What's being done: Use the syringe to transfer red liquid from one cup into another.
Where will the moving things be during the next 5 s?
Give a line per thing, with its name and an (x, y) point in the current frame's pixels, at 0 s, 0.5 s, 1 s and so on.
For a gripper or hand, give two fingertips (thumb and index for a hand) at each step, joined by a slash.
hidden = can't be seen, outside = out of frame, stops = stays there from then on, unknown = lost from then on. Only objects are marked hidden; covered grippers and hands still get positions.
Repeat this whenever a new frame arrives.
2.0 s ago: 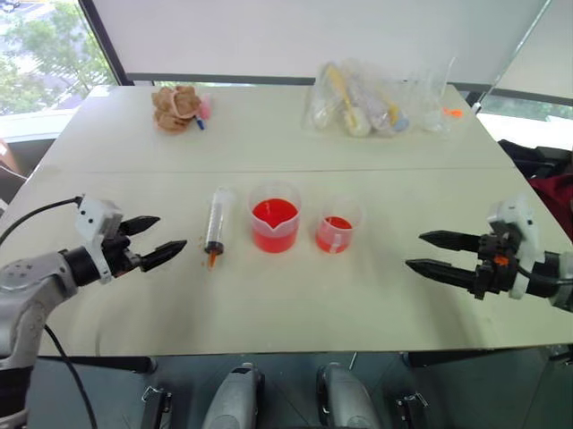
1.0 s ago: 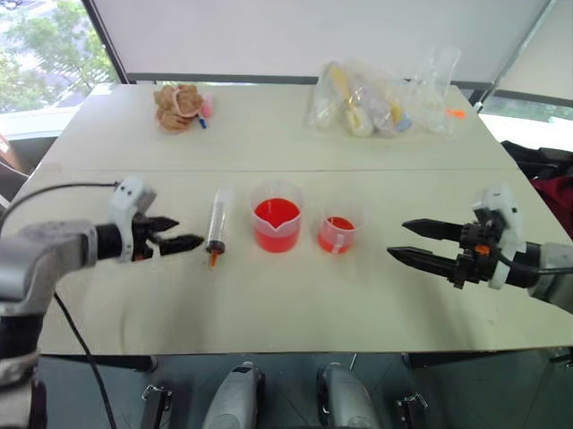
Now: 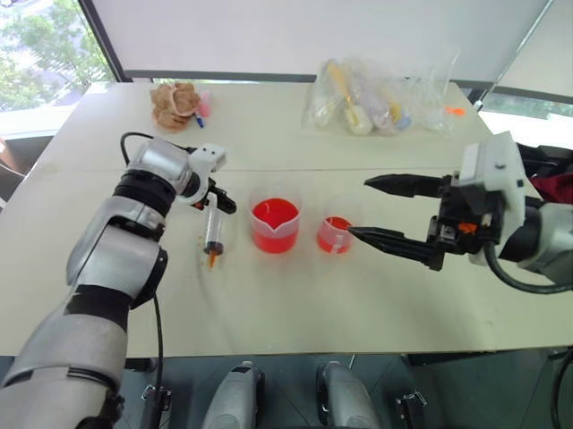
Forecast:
clear syringe with orange tip: (216, 225) (206, 228) (232, 210) (263, 189) (282, 176) (280, 179) (279, 183) (278, 186) (275, 188) (275, 181) (273, 172)
left gripper: (225, 193)/(235, 210) (223, 198)/(233, 213) (246, 173)/(261, 191) (272, 144)/(294, 165) (285, 127)/(310, 151) (282, 134)/(308, 156) (280, 141)/(305, 160) (278, 147)/(302, 165) (273, 149)/(299, 165) (271, 145)/(298, 159) (268, 140)/(294, 153)
right gripper: (364, 182)/(347, 230) (371, 181)/(353, 224) (361, 147)/(339, 190) (348, 105)/(321, 149) (328, 97)/(302, 138) (326, 95)/(300, 135) (323, 93)/(297, 132) (312, 101)/(290, 140) (295, 120)/(282, 143) (286, 122)/(286, 134) (281, 111)/(283, 121)
human hand: outside outside outside outside outside outside (537, 194)/(544, 206) (533, 189)/(542, 201) (543, 186)/(547, 196) (548, 184)/(550, 194) (549, 183)/(552, 193)

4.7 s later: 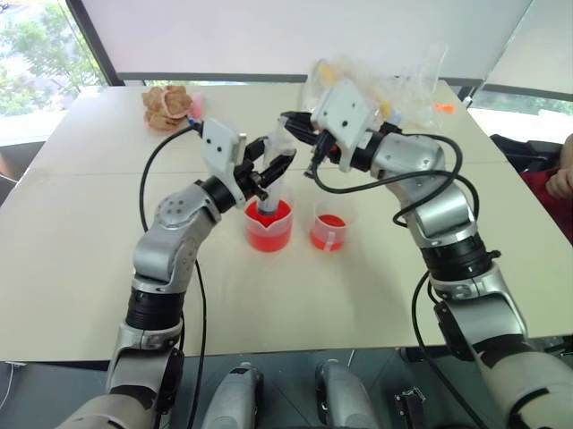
clear syringe with orange tip: (273, 174) (273, 170) (276, 167) (289, 142) (314, 118) (353, 149) (360, 162) (360, 170) (363, 171) (367, 173) (358, 165)
left gripper: (269, 138)/(295, 151) (267, 141)/(293, 154) (270, 142)/(295, 155) (278, 115)/(309, 128) (303, 88)/(339, 101) (350, 114)/(382, 130) (359, 129)/(389, 147) (359, 138)/(388, 156) (363, 138)/(393, 155) (368, 136)/(398, 153) (355, 124)/(385, 140)
right gripper: (281, 114)/(284, 125) (281, 108)/(283, 119) (309, 90)/(296, 113) (392, 57)/(351, 96) (448, 40)/(398, 78) (441, 38)/(391, 86) (420, 58)/(383, 97) (390, 87)/(379, 106) (387, 103)/(386, 114) (389, 114)/(387, 125) (400, 108)/(382, 128)

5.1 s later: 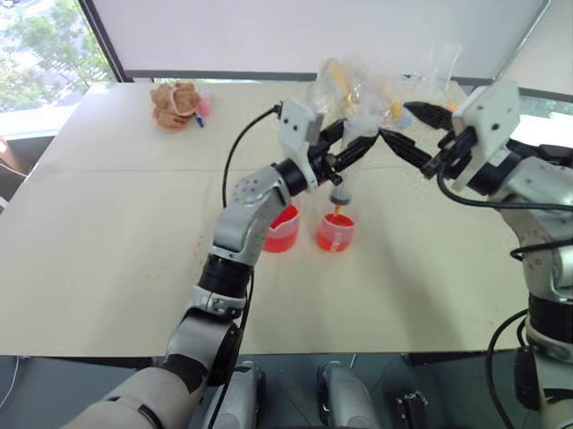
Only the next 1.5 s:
clear syringe with orange tip: (353, 161) (324, 123) (244, 155) (208, 220)
left gripper: (347, 119)/(378, 134) (322, 81)/(351, 87) (248, 123)/(266, 128) (217, 190)/(229, 198)
right gripper: (404, 105)/(379, 129) (454, 81)/(424, 104) (392, 127)/(375, 160) (329, 181)/(321, 218)

